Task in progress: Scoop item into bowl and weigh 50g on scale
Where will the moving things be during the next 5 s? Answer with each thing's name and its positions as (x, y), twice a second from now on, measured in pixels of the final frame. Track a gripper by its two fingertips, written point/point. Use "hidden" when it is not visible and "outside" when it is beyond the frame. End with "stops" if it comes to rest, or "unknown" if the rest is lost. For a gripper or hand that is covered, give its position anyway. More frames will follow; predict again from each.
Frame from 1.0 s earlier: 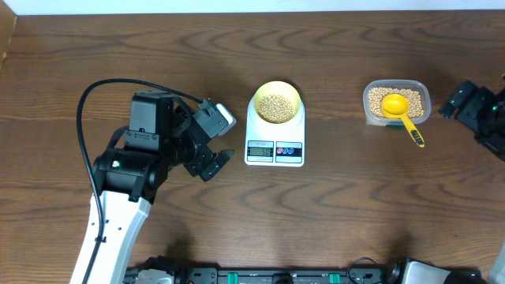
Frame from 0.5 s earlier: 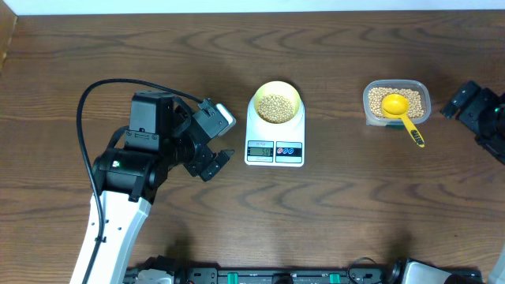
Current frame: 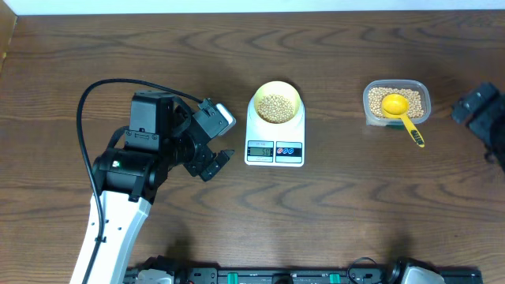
robot's right gripper: (460, 102)/(500, 138) (457, 139)/(499, 171) (435, 140)/outside (398, 136)/(453, 127) (388, 152)/(439, 144) (381, 158)/(430, 151) (378, 161)/(425, 154) stops

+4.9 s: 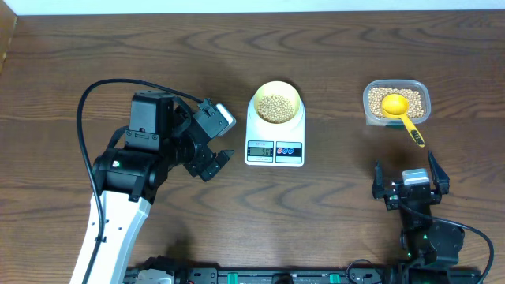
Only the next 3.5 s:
robot's left gripper: (206, 119)/(231, 152) (204, 121)/(230, 155) (155, 119)/(200, 130) (152, 149)/(195, 153) (143, 160)/(184, 160) stops

